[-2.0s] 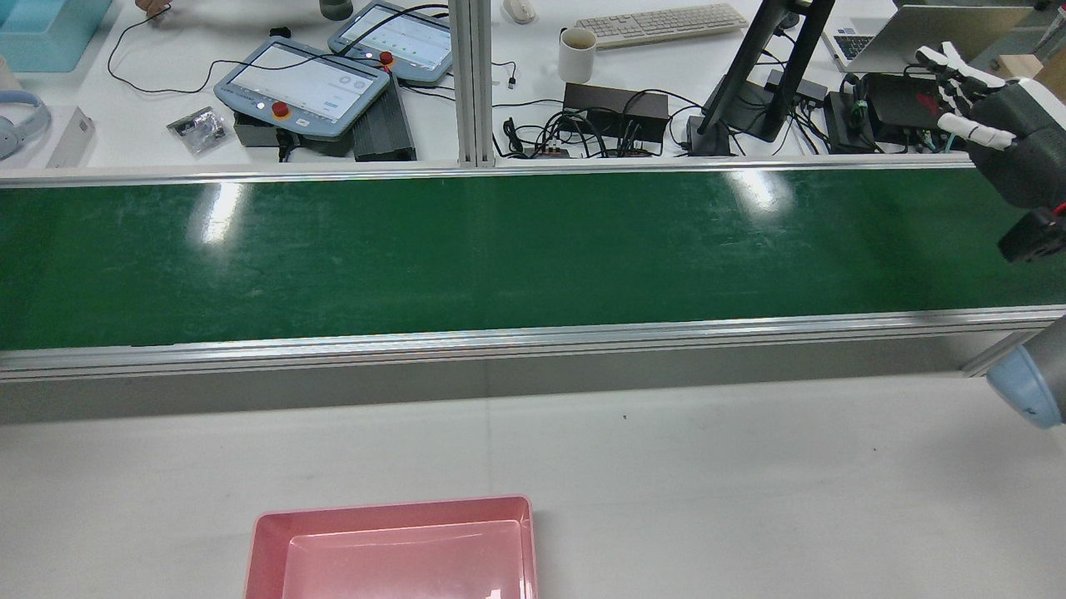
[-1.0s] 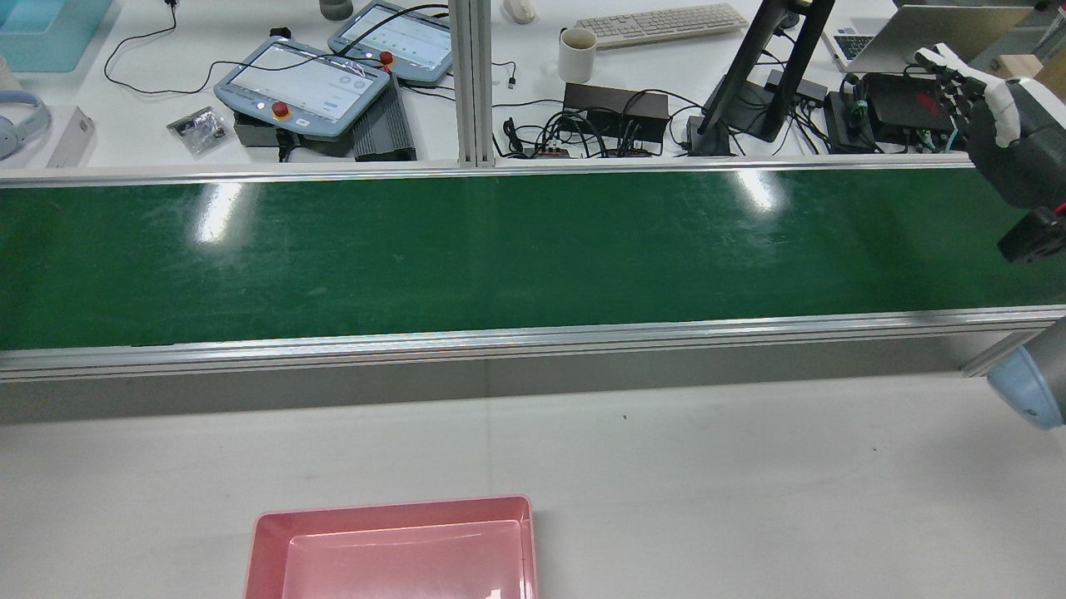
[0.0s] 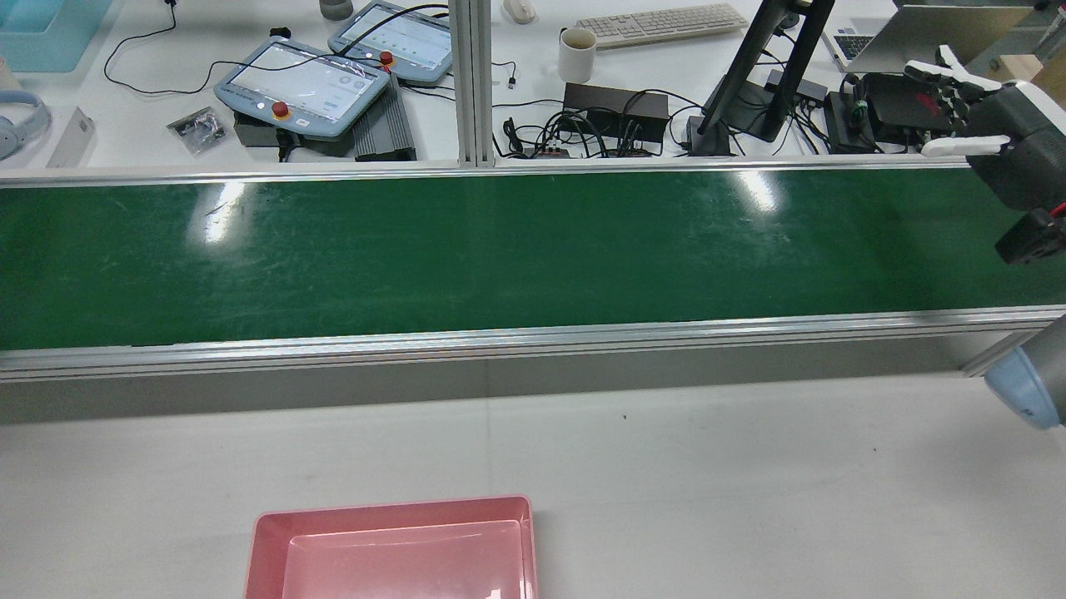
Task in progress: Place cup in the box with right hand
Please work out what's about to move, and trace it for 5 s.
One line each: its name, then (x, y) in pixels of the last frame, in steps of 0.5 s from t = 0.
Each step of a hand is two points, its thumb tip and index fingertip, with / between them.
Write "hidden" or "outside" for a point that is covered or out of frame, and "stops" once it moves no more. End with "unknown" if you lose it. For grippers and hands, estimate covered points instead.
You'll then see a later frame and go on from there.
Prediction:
light blue plastic cup: hidden hidden (7, 253) (20, 242) (43, 238) (71, 236) (107, 234) (142, 233) (175, 231) (208, 230) (244, 228)
five-fingered robot hand: (923, 150)/(908, 65) (969, 96)/(917, 53) (987, 81)/(918, 51) (994, 69)/(918, 47) (984, 72)/(913, 47) (940, 99)/(893, 48) (884, 139)/(880, 49) (884, 155)/(881, 43) (886, 154)/(883, 41) (888, 153)/(884, 40) (893, 150)/(886, 41)

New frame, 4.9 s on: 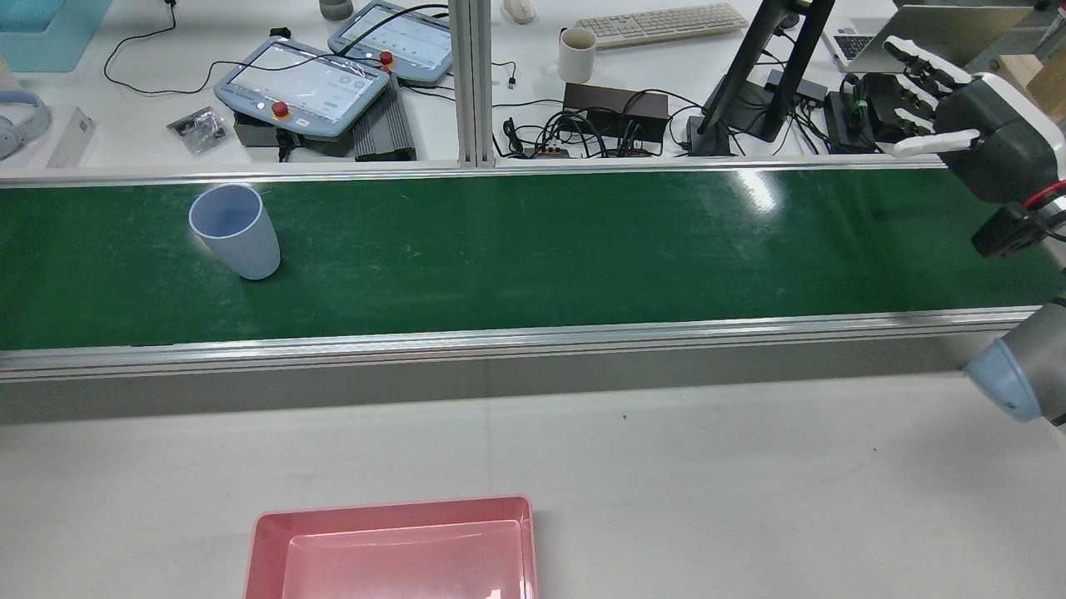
light blue plastic cup: (235, 228) (272, 228) (305, 227) (338, 226) (372, 225) (406, 225) (440, 223) (475, 221) (508, 220) (541, 220) (575, 219)
five-fingered robot hand: (893, 150)/(886, 40) (894, 150)/(884, 43) (905, 143)/(883, 48) (915, 136)/(882, 52) (904, 129)/(880, 54) (881, 131)/(866, 60) (856, 156)/(824, 75) (810, 191)/(766, 98) (788, 198)/(758, 105) (761, 212)/(744, 121) (742, 222)/(733, 133)

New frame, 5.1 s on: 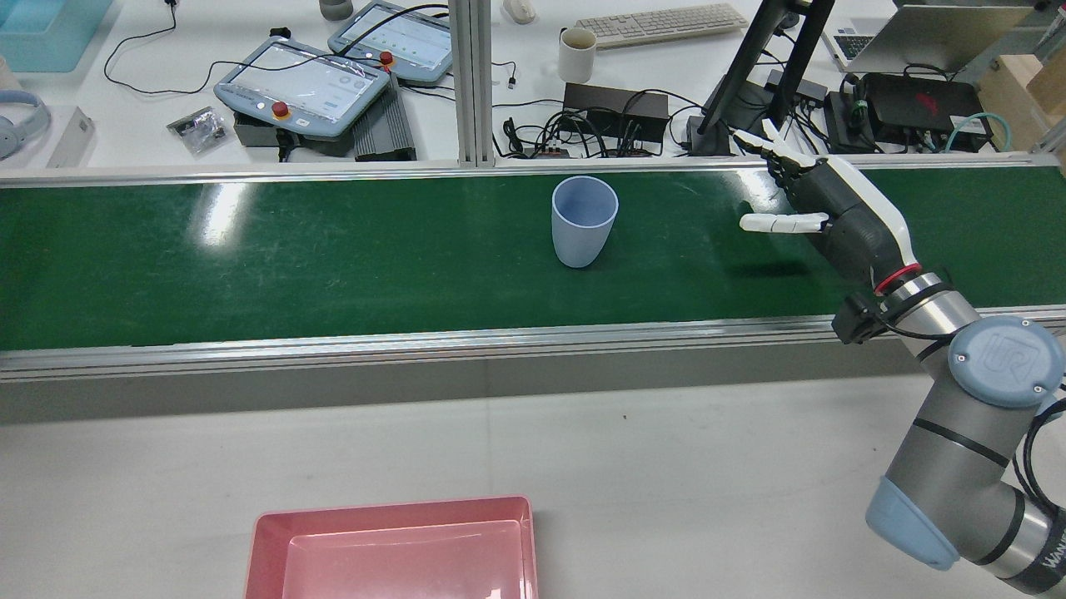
light blue plastic cup: (583, 218) (611, 218) (643, 218) (674, 217) (702, 216) (730, 215) (744, 213) (744, 206) (714, 194) (597, 248) (523, 329)
five-fingered robot hand: (741, 221)/(733, 133) (736, 225)/(730, 136) (728, 230)/(721, 143) (723, 235)/(716, 150) (719, 238)/(712, 154) (717, 237)/(711, 156) (712, 228)/(706, 163) (710, 219)/(695, 165) (675, 207)/(658, 136) (555, 280)/(530, 183) (482, 378)/(447, 281)

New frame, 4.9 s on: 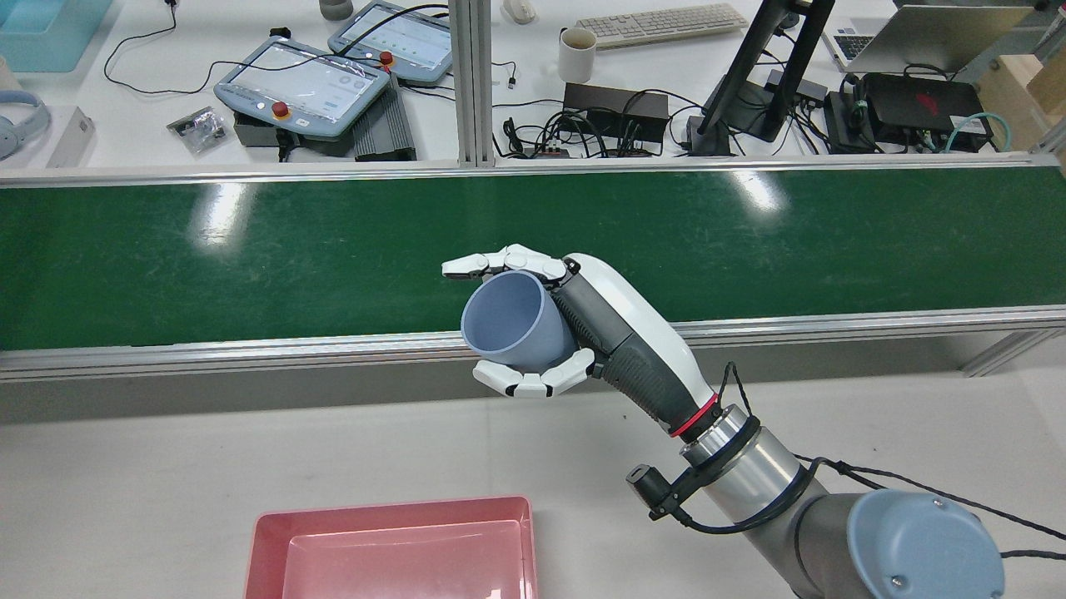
light blue plastic cup: (518, 323) (539, 346) (553, 375) (546, 422) (535, 454) (494, 466) (466, 499) hidden hidden hidden hidden
five-fingered robot hand: (475, 371)/(443, 271) (505, 399)/(457, 311) (529, 431)/(465, 352) (532, 476)/(455, 397) (523, 506)/(440, 424) (481, 528)/(385, 422) (483, 593)/(342, 443) (528, 542)/(380, 410) (650, 316)/(561, 184) (754, 184)/(705, 68) (840, 147)/(811, 61)

